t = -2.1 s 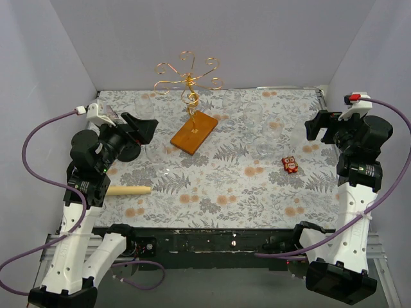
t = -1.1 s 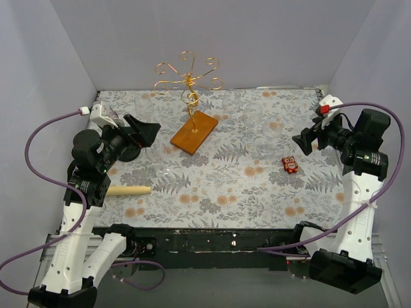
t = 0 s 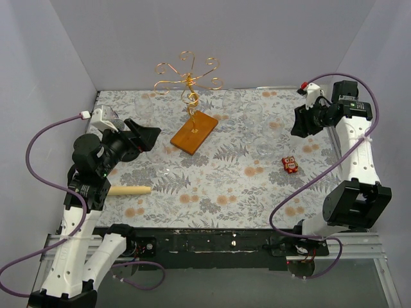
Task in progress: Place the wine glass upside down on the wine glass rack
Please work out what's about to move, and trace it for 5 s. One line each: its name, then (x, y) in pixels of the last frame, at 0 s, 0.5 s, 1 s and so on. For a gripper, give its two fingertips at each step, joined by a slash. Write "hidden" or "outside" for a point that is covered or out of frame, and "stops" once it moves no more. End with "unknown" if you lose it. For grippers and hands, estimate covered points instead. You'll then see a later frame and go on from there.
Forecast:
clear champagne flute: (295, 139) (295, 139) (295, 142) (294, 148) (280, 157) (267, 163) (257, 165) (251, 166) (249, 165) (248, 165) (246, 164)
red owl figure: (290, 164) (290, 164) (289, 167) (292, 173) stops
robot's left gripper: (140, 131)/(159, 128) (140, 132)/(159, 129) (140, 132)/(159, 129) (142, 133)/(160, 130) (151, 134)/(167, 130) (177, 151)/(189, 147) (208, 181)/(225, 174) (212, 183)/(228, 173) (215, 182)/(227, 174) (218, 180)/(223, 177) (223, 176)/(223, 176)
robot's right gripper: (291, 133)/(298, 128) (293, 135)/(296, 133) (296, 135)/(296, 135) (301, 136)/(301, 136) (291, 151)/(291, 151) (276, 155)/(276, 155) (271, 156)/(271, 156) (270, 157)/(270, 157) stops

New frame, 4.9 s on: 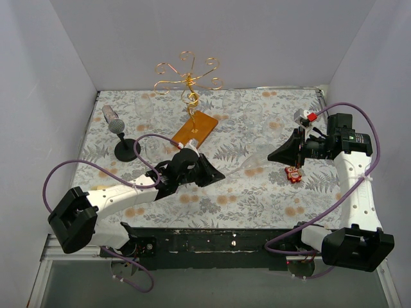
clear champagne flute: (248, 165) (234, 161) (220, 157) (199, 144) (176, 126) (165, 110) (162, 102) (172, 97) (176, 94) (175, 92) (173, 90)
robot's left gripper: (223, 176)/(223, 176) (213, 176)/(213, 176) (190, 166)/(191, 166) (159, 134)/(160, 134) (139, 100)/(140, 101) (135, 79)/(136, 80) (137, 77)/(138, 78) (151, 69)/(151, 70) (159, 66)/(159, 66) (162, 64)/(163, 65) (154, 59)/(155, 60)
robot's right gripper: (268, 156)/(268, 156) (266, 161)/(268, 152) (267, 162)/(270, 150) (264, 170)/(267, 159) (263, 170)/(266, 158) (261, 172)/(264, 161) (262, 173)/(264, 162) (261, 177)/(263, 166) stops

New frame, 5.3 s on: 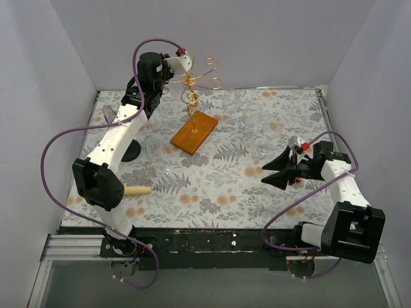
clear champagne flute: (172, 89) (166, 94) (163, 98) (164, 95) stops
robot's left gripper: (152, 63)/(152, 63) (153, 66)/(155, 69) (154, 69)/(157, 74) (152, 69)/(160, 77) (140, 85)/(162, 98) (140, 130)/(163, 136) (153, 150)/(170, 149) (154, 150)/(173, 149) (156, 146)/(174, 146) (157, 142)/(175, 142) (155, 139)/(173, 139)
robot's right gripper: (261, 178)/(262, 167) (261, 178)/(263, 167) (261, 178)/(263, 167) (261, 179)/(263, 167) (261, 179)/(263, 167) (265, 176)/(267, 163) (273, 168)/(279, 154) (274, 162)/(282, 151) (288, 133)/(298, 124) (275, 124)/(285, 116) (264, 129)/(272, 120)

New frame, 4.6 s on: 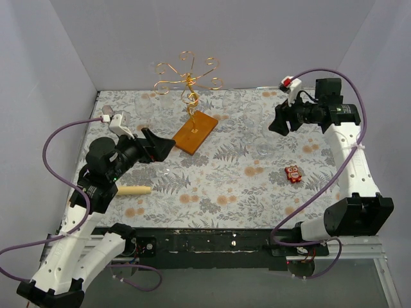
clear wine glass: (270, 134) (270, 134) (270, 134) (270, 135) (267, 137) (264, 141) (260, 144) (253, 147) (252, 147) (252, 147) (244, 154)
robot's left gripper: (156, 141)/(174, 140) (155, 140)/(173, 139) (153, 141)/(172, 140) (153, 141)/(172, 141) (154, 142)/(172, 141) (172, 146)/(186, 145) (209, 169)/(224, 168) (220, 170)/(233, 166) (226, 167)/(235, 164) (230, 160)/(231, 160) (219, 161)/(220, 161)
robot's right gripper: (269, 128)/(278, 119) (264, 129)/(272, 121) (265, 128)/(270, 124) (266, 128)/(267, 127) (268, 131)/(268, 131) (274, 137)/(274, 137) (271, 140)/(271, 140) (268, 142)/(268, 142) (268, 143)/(268, 143) (268, 143)/(268, 143) (267, 149)/(269, 140)

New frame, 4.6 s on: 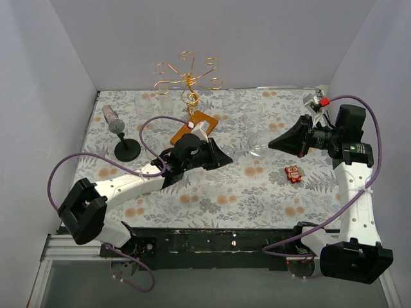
clear wine glass: (252, 147) (241, 157) (229, 167) (229, 179) (235, 170) (243, 169) (245, 168) (245, 166) stops
robot's left gripper: (230, 160)/(231, 160) (214, 162)/(215, 162) (198, 162)/(199, 163) (203, 152)/(204, 154) (223, 148)/(223, 150) (234, 152)/(234, 153) (241, 152)/(241, 153) (246, 153)/(245, 166) (233, 147)/(252, 173) (221, 138)/(236, 141) (231, 158)/(242, 156)
robot's right gripper: (268, 143)/(268, 143) (268, 150)/(271, 139) (269, 150)/(274, 139) (267, 149)/(270, 140) (264, 148)/(266, 145) (256, 149)/(258, 150) (249, 154)/(249, 154) stops

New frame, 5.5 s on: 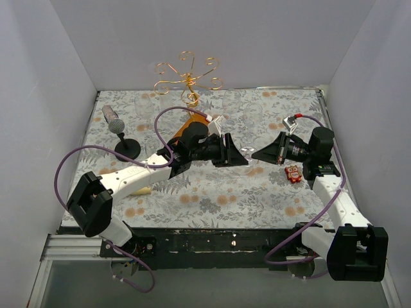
clear wine glass: (247, 164) (247, 165) (245, 166) (227, 163) (203, 144) (186, 125) (178, 119) (169, 111) (169, 106) (169, 101) (167, 98)
robot's left gripper: (242, 163)/(247, 162) (244, 159)/(246, 159) (243, 159)/(244, 159) (225, 156)/(226, 156) (201, 139)/(202, 138) (190, 118)/(190, 117) (181, 105)/(181, 104) (171, 98)/(171, 97) (172, 93)/(172, 92) (172, 89)/(173, 87) (170, 83)/(171, 82)
robot's right gripper: (252, 155)/(252, 155) (252, 154)/(252, 154) (251, 155)/(251, 155) (254, 154)/(254, 150) (263, 156)/(267, 148) (268, 169)/(270, 161) (271, 168)/(274, 159) stops

